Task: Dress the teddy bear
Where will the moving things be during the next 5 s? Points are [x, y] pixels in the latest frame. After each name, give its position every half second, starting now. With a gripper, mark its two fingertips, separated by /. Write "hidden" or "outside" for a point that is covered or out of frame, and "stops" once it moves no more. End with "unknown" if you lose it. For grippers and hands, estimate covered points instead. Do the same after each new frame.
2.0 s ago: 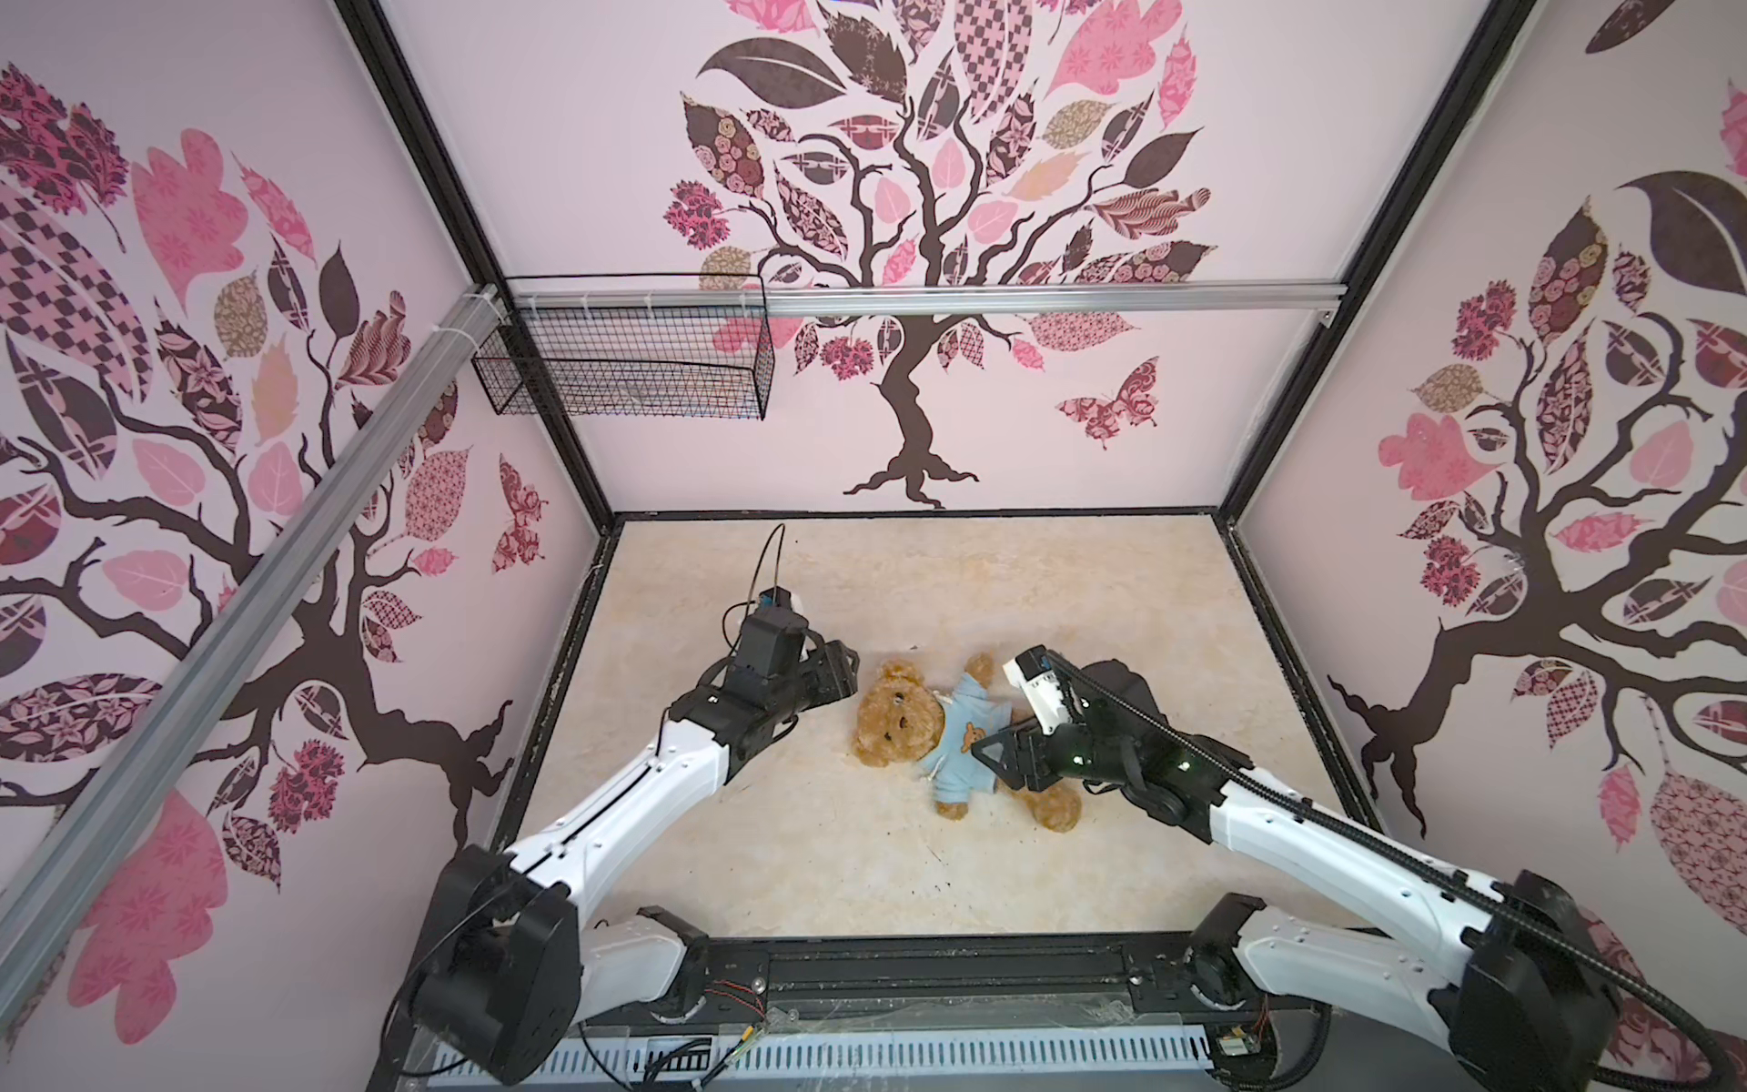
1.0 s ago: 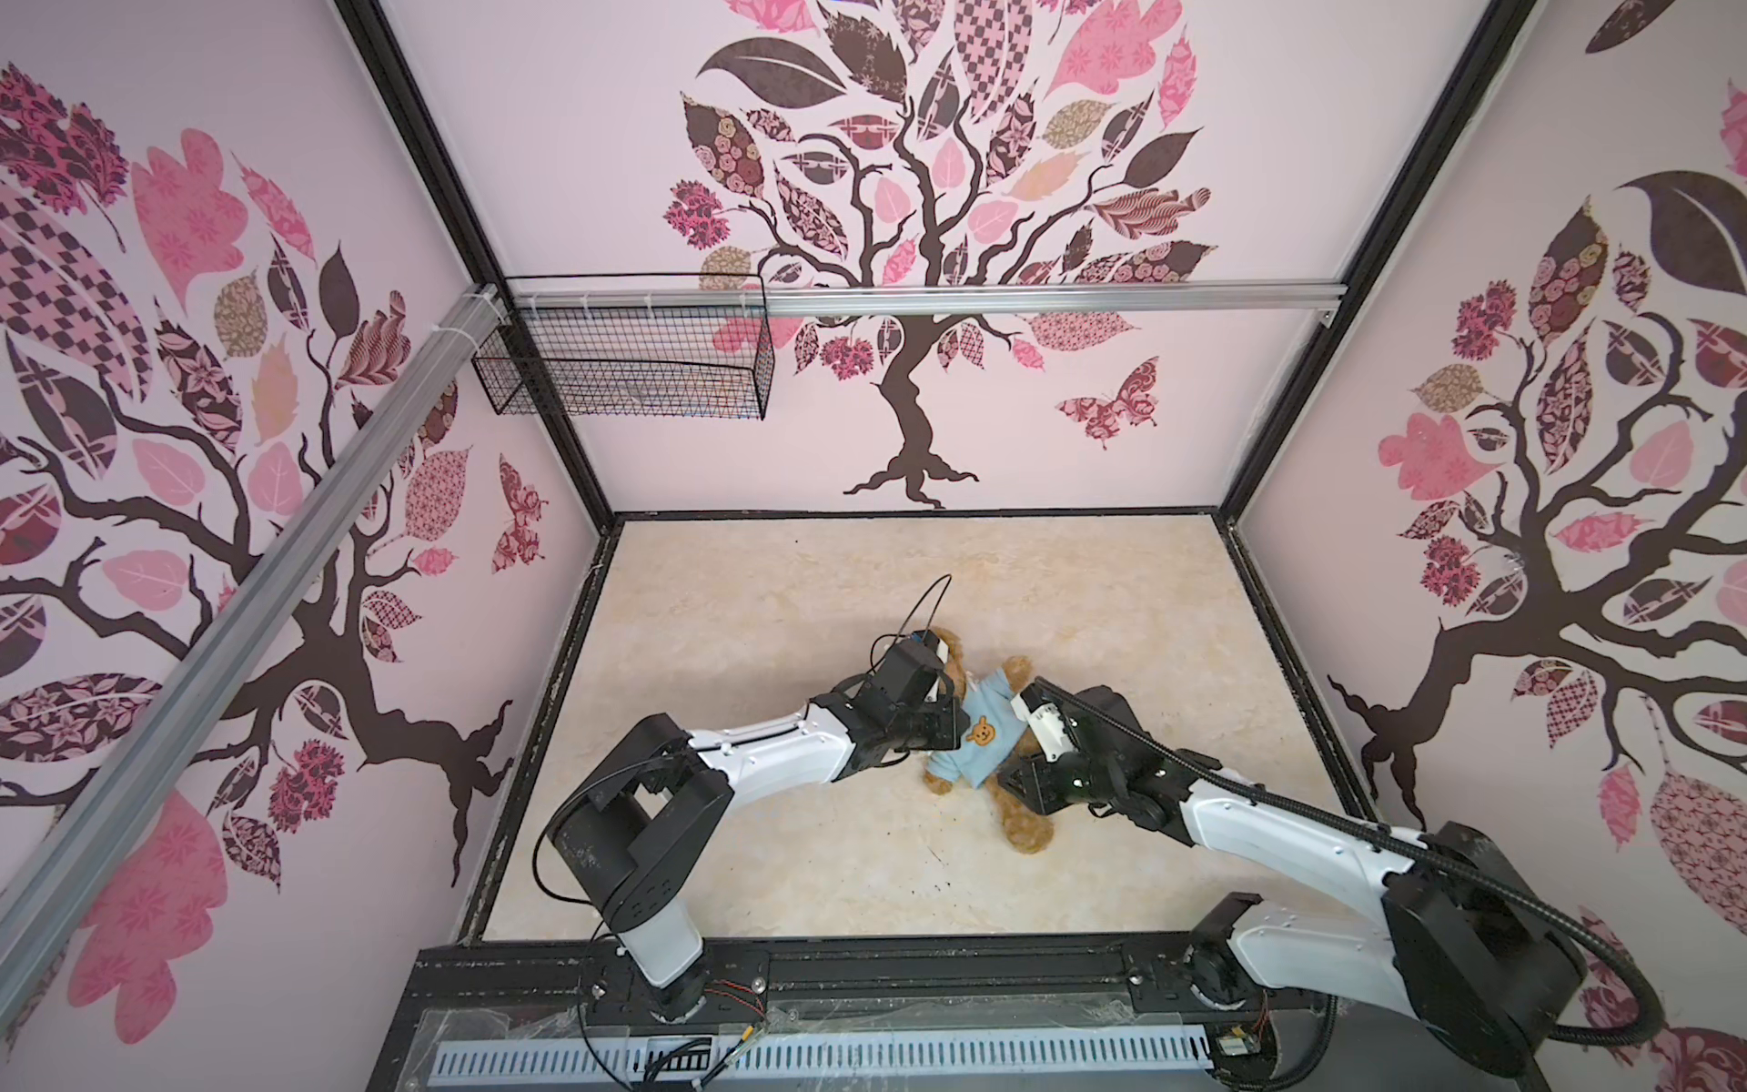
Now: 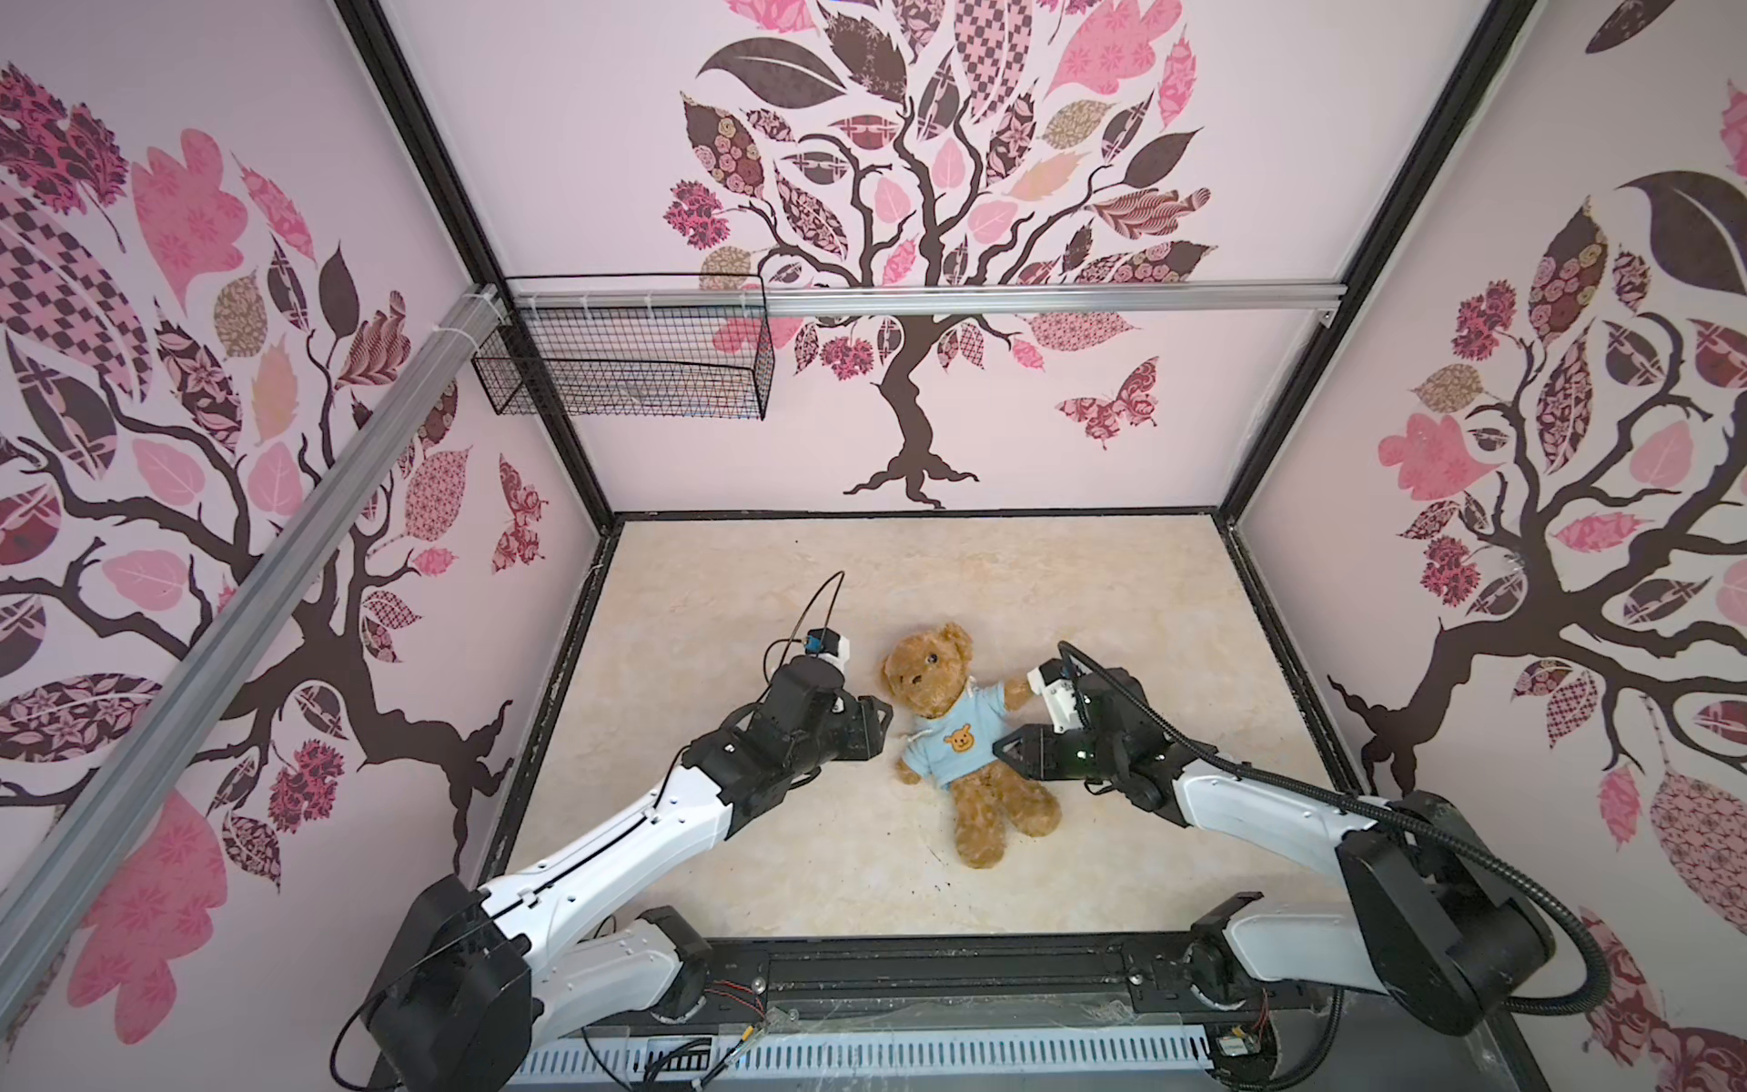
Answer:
teddy bear in blue shirt: [964, 740] [947, 737] [947, 737] [947, 737] [947, 737] [951, 717] [932, 736] [920, 750] stops
robot's left gripper: [858, 714]/[891, 713] [806, 682]/[854, 680] [733, 627]/[805, 619] [715, 636]/[791, 627] [814, 705]/[869, 704] [813, 717]/[869, 713] [772, 711]/[830, 698] [809, 710]/[865, 711] [871, 716]/[907, 724] [874, 717]/[906, 724] [868, 709]/[894, 708]
robot's right gripper: [993, 750]/[1009, 750] [996, 704]/[1033, 697] [1065, 644]/[1131, 637] [1078, 625]/[1152, 622] [982, 717]/[1030, 708] [970, 693]/[985, 688] [946, 727]/[960, 707] [923, 845]/[948, 791] [956, 794]/[972, 789] [934, 783]/[945, 783] [946, 781]/[947, 781]

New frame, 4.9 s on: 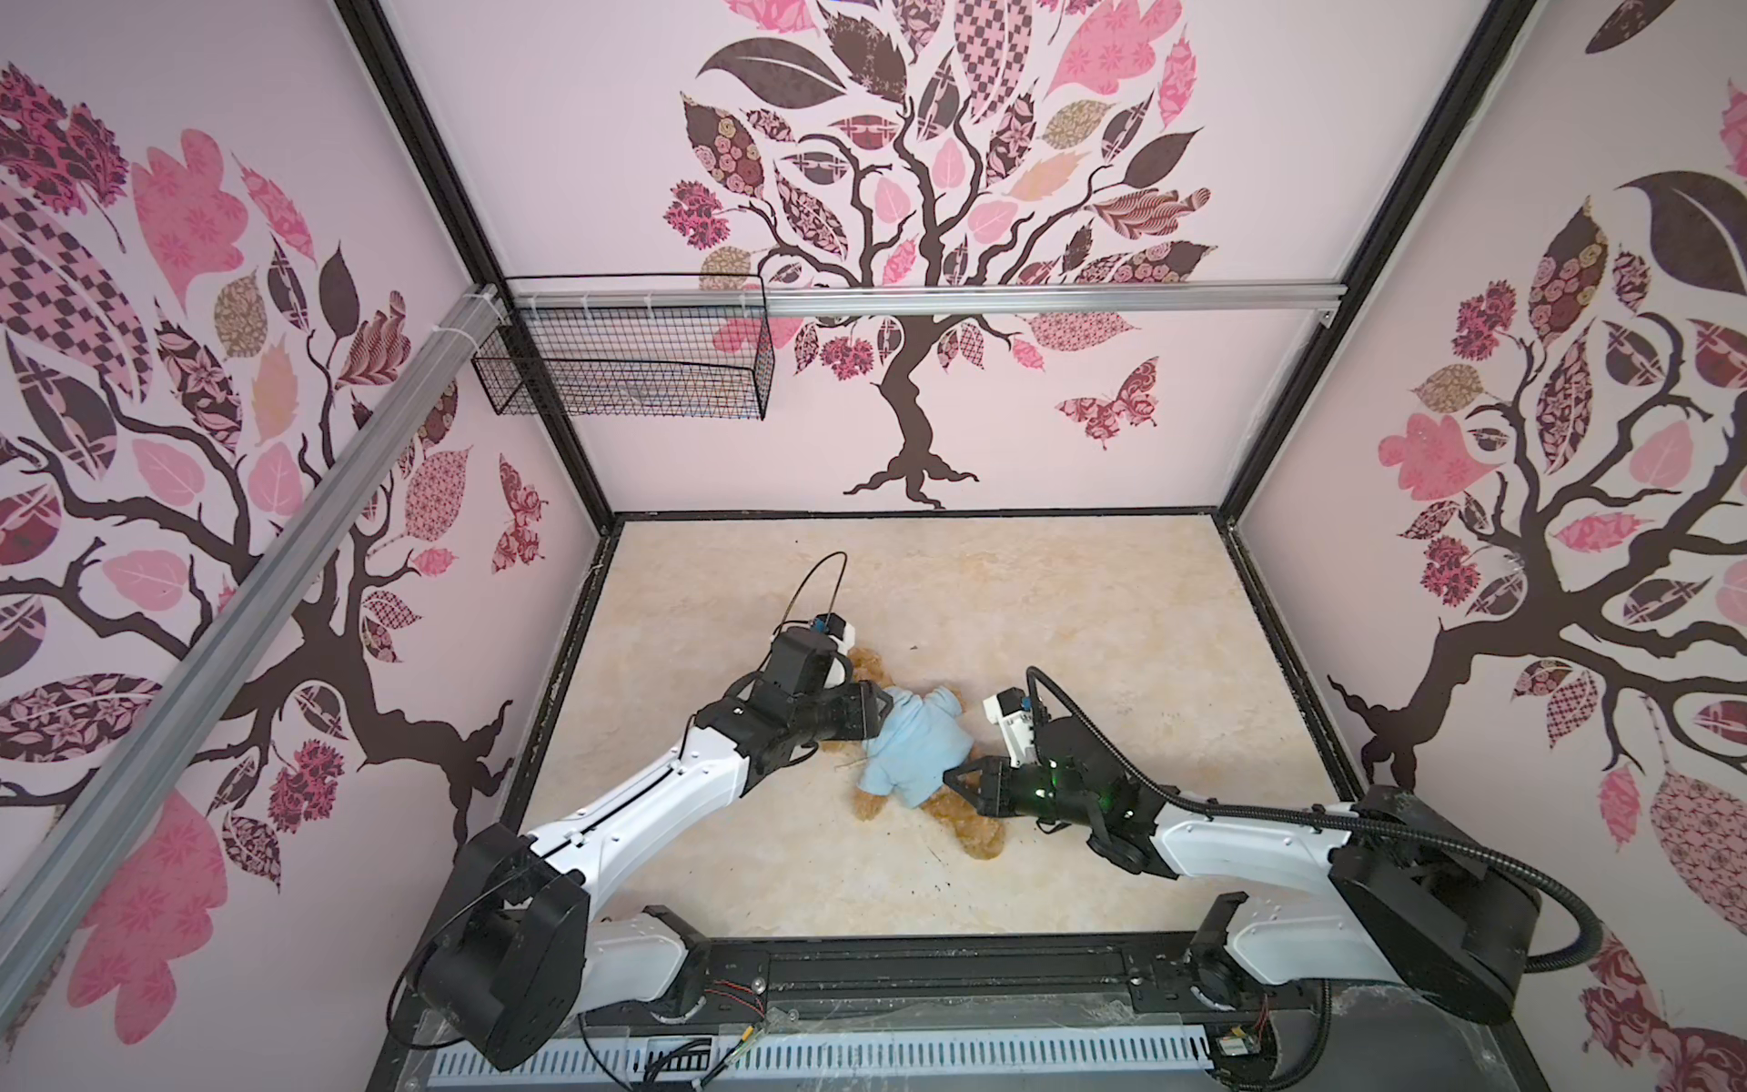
teddy bear in blue shirt: [914, 751] [917, 751] [926, 747] [929, 747] [925, 750] [928, 748] [934, 748] [957, 760] [967, 767] [966, 762] [959, 755]
robot's left gripper: [862, 704]/[891, 703] [880, 716]/[890, 715] [879, 718]/[880, 718] [861, 721]/[863, 721] [852, 728]/[865, 726] [846, 717]/[880, 714] [877, 701]/[911, 700] [856, 704]/[891, 702] [842, 722]/[887, 715] [884, 757]/[901, 750] [867, 746]/[869, 745]
robot's right gripper: [945, 777]/[946, 777] [954, 781]/[955, 781] [1001, 775]/[1001, 775] [997, 770]/[998, 770] [1001, 766]/[1012, 766] [970, 799]/[980, 796] [965, 782]/[966, 782] [1012, 775]/[1013, 774] [1017, 791]/[1018, 791] [1012, 787]/[1014, 787] [1036, 775]/[1037, 775]

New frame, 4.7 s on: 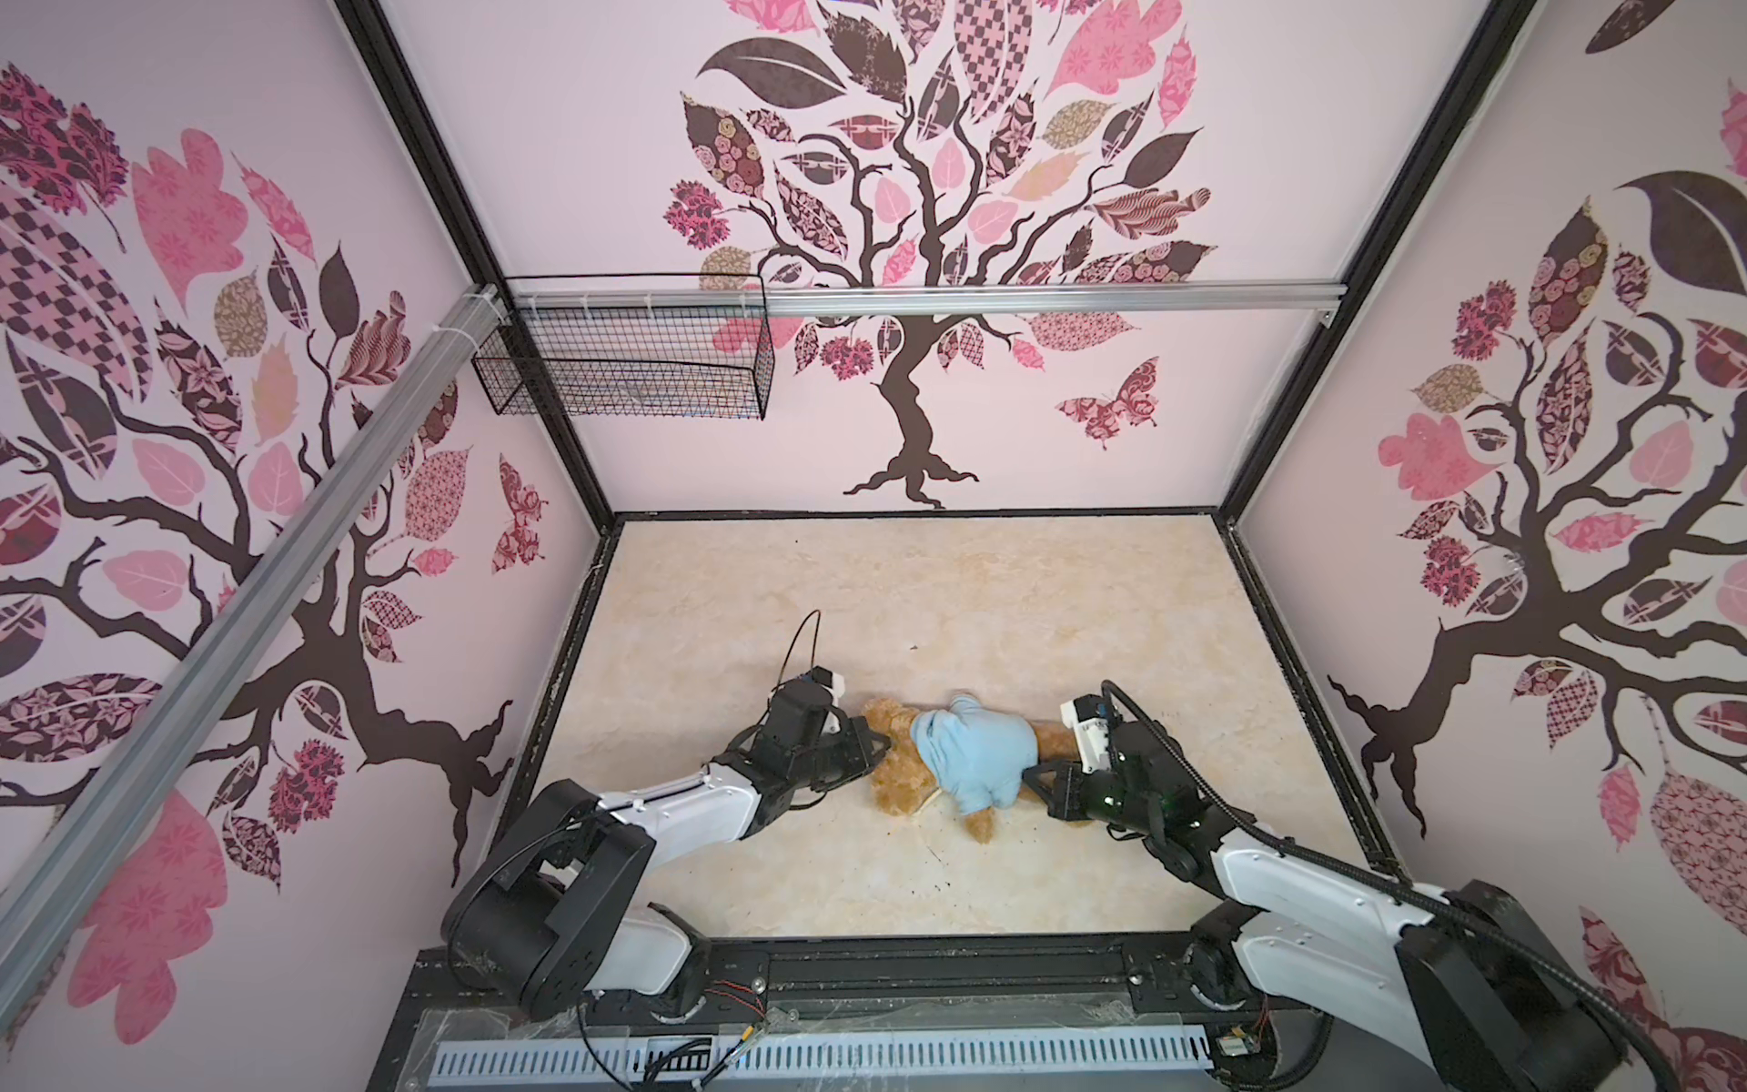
teddy bear in blue shirt: [966, 759] [955, 752] [933, 738] [931, 732] [932, 720] [937, 711] [944, 733] [950, 751] stops
robot's left gripper: [884, 745]/[886, 744] [868, 748]/[870, 747] [850, 720]/[852, 720] [851, 716]/[853, 715] [838, 707]/[860, 696] [714, 617]/[766, 601] [821, 711]/[865, 712] [890, 761]/[924, 774] [908, 770]/[931, 781] [910, 783]/[919, 787] [895, 810]/[931, 816]
robot's right gripper: [1026, 774]/[1026, 774] [1024, 780]/[1029, 781] [968, 786]/[993, 758] [915, 793]/[946, 753] [950, 747]/[954, 743] [928, 716]/[930, 715] [967, 748]/[972, 753] [1001, 714]/[1021, 715] [964, 764]/[983, 754] [967, 797]/[974, 792] [951, 801]/[966, 781]

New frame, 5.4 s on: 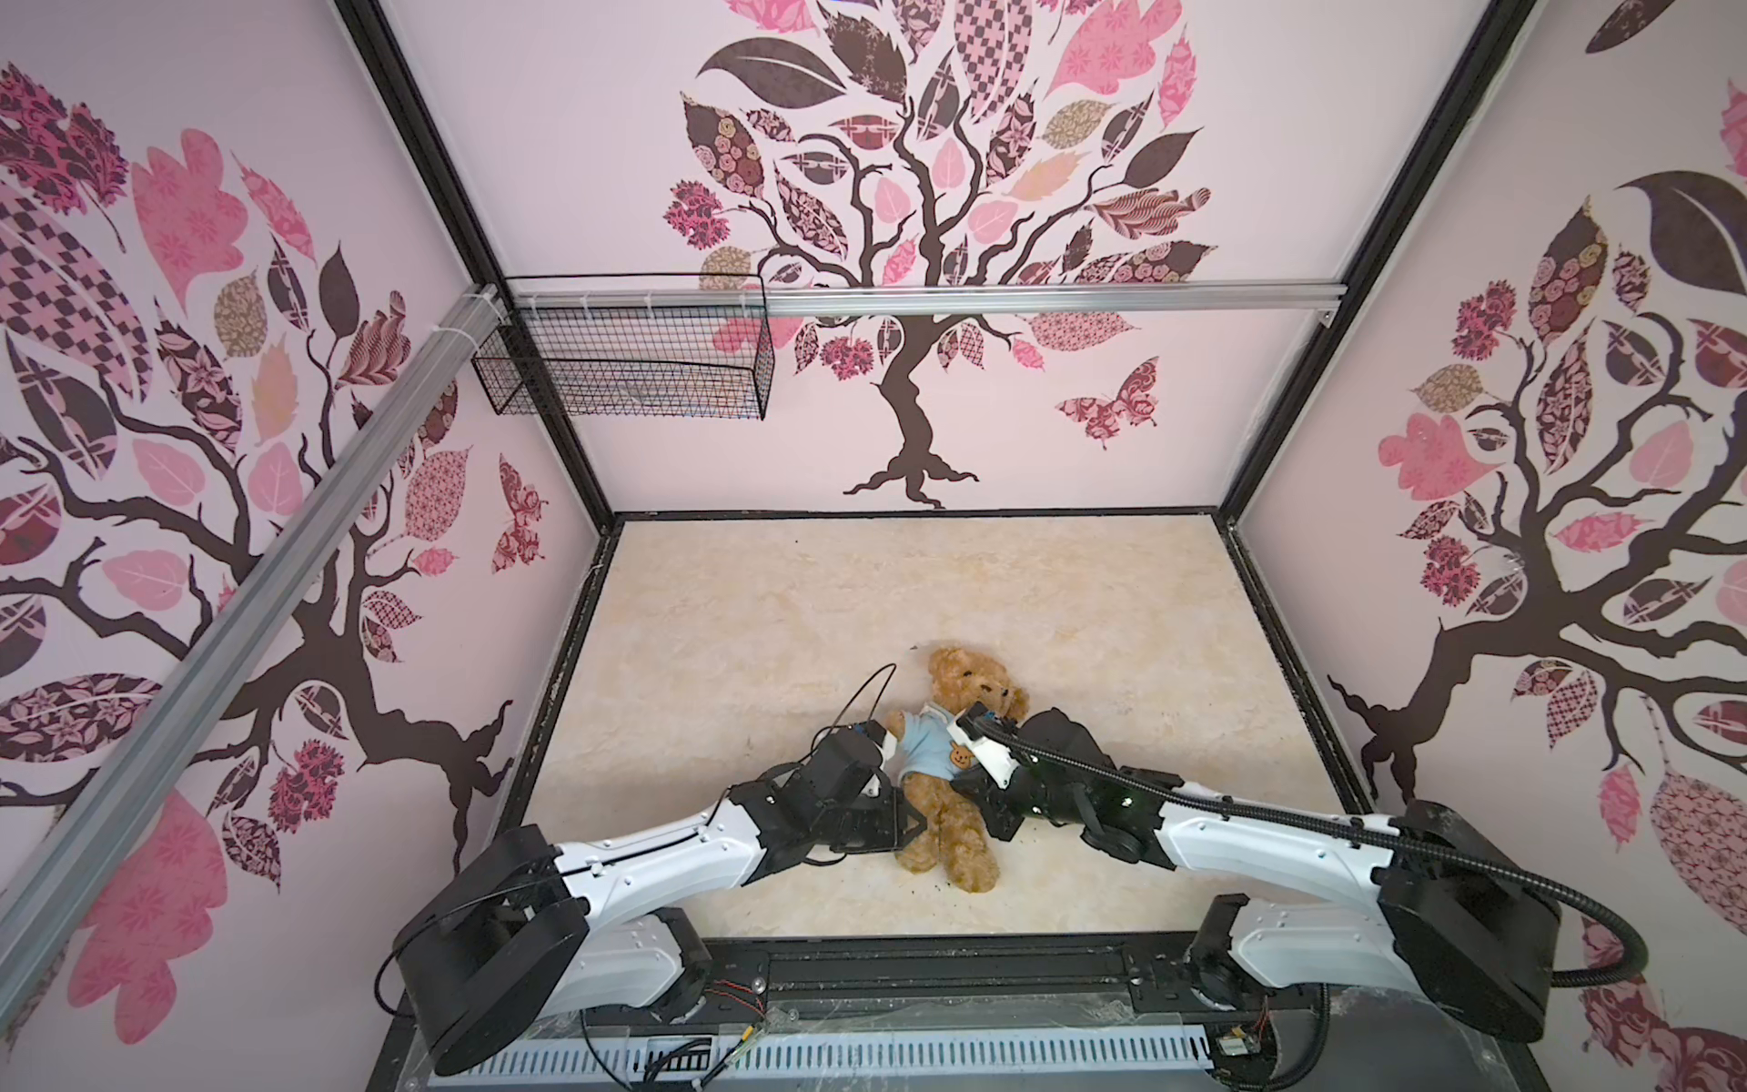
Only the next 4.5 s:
teddy bear in blue shirt: [955, 762] [979, 770] [949, 749] [920, 734] stops
robot's left gripper: [914, 827]/[924, 826] [913, 804]/[915, 803] [904, 800]/[905, 800] [904, 814]/[906, 813] [869, 793]/[899, 786] [761, 673]/[835, 673] [645, 667]/[717, 654] [655, 669]/[722, 657] [670, 667]/[734, 659] [669, 666]/[734, 658]
robot's right gripper: [952, 785]/[953, 784] [943, 812]/[943, 811] [948, 809]/[961, 794] [970, 728]/[983, 727] [988, 697]/[1013, 692] [1055, 642]/[1125, 635] [1090, 664]/[1161, 664] [1111, 645]/[1180, 651] stops

